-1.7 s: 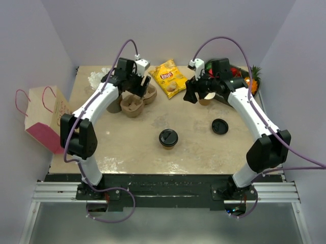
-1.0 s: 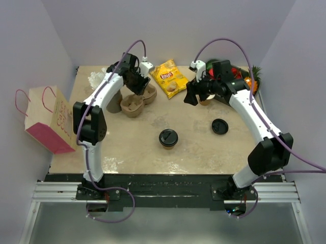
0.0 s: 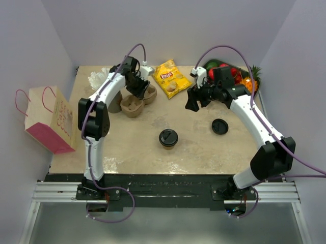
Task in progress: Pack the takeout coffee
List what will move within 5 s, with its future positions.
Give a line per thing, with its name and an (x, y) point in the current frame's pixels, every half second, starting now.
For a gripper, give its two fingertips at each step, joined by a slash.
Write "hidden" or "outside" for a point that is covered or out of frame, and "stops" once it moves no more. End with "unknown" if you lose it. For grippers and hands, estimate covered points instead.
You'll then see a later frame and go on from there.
brown pulp cup carrier: (139, 100) (139, 100) (139, 100) (139, 95) (137, 95) (129, 116) (122, 131) (121, 142) (124, 151) (126, 155) (126, 155)
robot's left gripper: (137, 93)/(143, 98) (137, 92)/(142, 95) (138, 94)/(142, 97) (138, 93)/(142, 96) (139, 85)/(143, 87) (128, 112)/(132, 116) (123, 125)/(127, 129) (122, 137)/(124, 143) (125, 149)/(126, 155) (123, 136)/(127, 148) (50, 65)/(73, 71)
robot's right gripper: (186, 107)/(194, 99) (186, 107)/(194, 100) (186, 107)/(194, 100) (185, 107)/(194, 99) (184, 107)/(193, 99) (184, 107)/(193, 100) (179, 91)/(187, 83) (174, 94)/(182, 86) (173, 95)/(181, 87) (173, 97)/(180, 90) (170, 97)/(177, 90)

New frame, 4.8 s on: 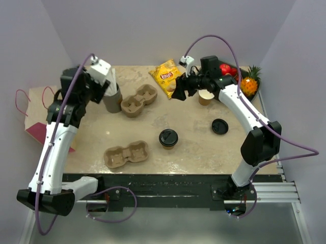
paper bag with pink handles: (50, 119) (50, 119) (50, 119) (50, 119) (51, 119) (60, 117) (73, 116) (83, 116) (86, 117) stops
robot's left gripper: (84, 81)/(100, 90) outside/(28, 62) outside/(19, 89) (6, 93)/(25, 97) (25, 96)/(28, 97) (44, 88)/(44, 88) (75, 98)/(76, 98) (79, 93)/(79, 93) (79, 94)/(79, 95) (76, 91)/(77, 91) (78, 94)/(79, 94)
robot's right gripper: (172, 96)/(180, 89) (168, 99)/(175, 92) (166, 102)/(173, 95) (166, 104)/(173, 98) (166, 106)/(173, 99) (167, 106)/(174, 99) (155, 129)/(155, 116) (142, 144)/(139, 131) (129, 162)/(125, 150) (127, 164)/(125, 155) (122, 156)/(120, 147)

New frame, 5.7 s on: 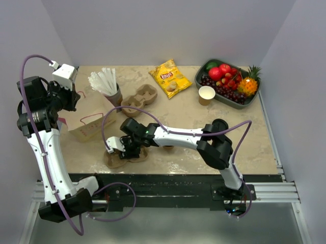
brown pulp cup carrier: (126, 155) (125, 156) (130, 155) (137, 144) (134, 135) (119, 137) (113, 133) (107, 134) (104, 133) (104, 127) (105, 125)
paper bag with pink handles: (88, 116) (88, 116) (89, 118) (92, 123) (96, 126) (99, 126) (104, 127) (111, 127) (116, 126) stops
robot's left gripper: (79, 95)/(79, 95) (79, 95)/(79, 95) (84, 96)/(84, 96) (94, 100)/(95, 100) (105, 108)/(105, 108) (106, 104)/(107, 104) (107, 102)/(107, 102) (109, 104)/(109, 104) stops
robot's right gripper: (127, 158)/(125, 150) (126, 158)/(125, 152) (132, 157)/(130, 151) (136, 144)/(134, 137) (136, 126)/(135, 117) (115, 129)/(114, 120) (112, 136)/(109, 127) (103, 137)/(100, 128) (102, 136)/(99, 128) (101, 133)/(99, 124) (104, 128)/(102, 119)

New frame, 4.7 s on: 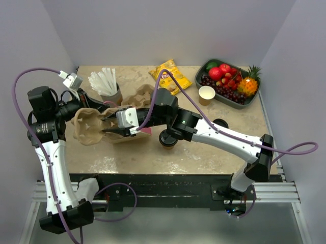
brown pulp cup carrier: (105, 126) (106, 125) (113, 119) (119, 121) (121, 127) (123, 129) (121, 130) (122, 129) stops
paper bag with pink handles: (118, 125) (118, 125) (118, 124) (119, 124) (120, 126) (124, 128) (127, 126) (130, 124) (133, 122) (132, 122) (130, 124)
robot's left gripper: (109, 105)/(109, 105) (109, 105)/(109, 105) (109, 107)/(110, 107) (109, 106)/(110, 106) (110, 105)/(111, 105) (112, 106)/(112, 106) (110, 104)/(110, 104) (106, 99)/(106, 99) (102, 100)/(102, 100) (97, 105)/(98, 105) (89, 99)/(89, 99)
robot's right gripper: (103, 129)/(101, 120) (104, 128)/(103, 119) (109, 116)/(108, 108) (116, 125)/(115, 117) (122, 130)/(120, 122) (126, 130)/(124, 124) (125, 132)/(123, 126) (124, 128)/(121, 122) (130, 127)/(128, 120) (129, 125)/(127, 119) (131, 123)/(129, 116)

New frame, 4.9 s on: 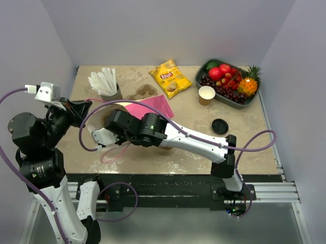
brown pulp cup carrier: (124, 127) (125, 132) (122, 142) (121, 145) (123, 146) (126, 148) (128, 146) (128, 145) (128, 144) (128, 145) (128, 148)
paper bag with pink handles: (130, 123) (128, 130) (123, 142) (118, 142) (121, 141) (123, 141) (124, 140) (125, 140) (125, 140) (123, 143) (123, 147)
robot's left gripper: (90, 99)/(90, 99) (100, 102)/(101, 102) (104, 104)/(105, 104) (99, 97)/(100, 97) (107, 95)/(107, 95) (105, 91)/(110, 91) (105, 89)/(111, 88) (105, 86)/(112, 86) (105, 85)/(112, 85) (102, 78)/(111, 80) (97, 70)/(107, 74)
robot's right gripper: (131, 123)/(128, 116) (132, 132)/(129, 125) (130, 146)/(126, 140) (123, 149)/(119, 143) (129, 146)/(125, 141) (132, 148)/(128, 143) (133, 147)/(130, 142) (135, 149)/(132, 145) (135, 149)/(131, 144) (135, 149)/(127, 138) (132, 146)/(124, 131)

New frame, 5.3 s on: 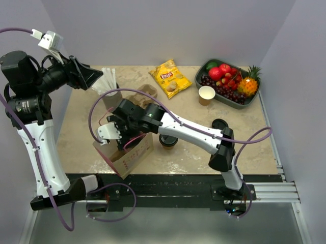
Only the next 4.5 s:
brown pulp cup carrier: (129, 148) (129, 149) (129, 149) (123, 139) (118, 132) (131, 146) (129, 147) stops
paper bag with pink handles: (124, 146) (125, 146) (125, 145) (121, 137) (117, 133) (130, 143) (127, 142) (125, 141) stops
robot's left gripper: (89, 66)/(102, 71) (95, 95)/(107, 105) (102, 110)/(111, 119) (108, 106)/(108, 106) (122, 121)/(122, 121) (116, 112)/(116, 112) (116, 110)/(116, 110) (117, 103)/(117, 103) stops
robot's right gripper: (129, 140)/(122, 122) (131, 134)/(126, 113) (135, 117)/(137, 95) (143, 100)/(149, 79) (150, 113)/(155, 94) (156, 120)/(160, 100) (161, 122)/(163, 104) (173, 135)/(166, 119) (178, 138)/(165, 125) (177, 140)/(163, 128)

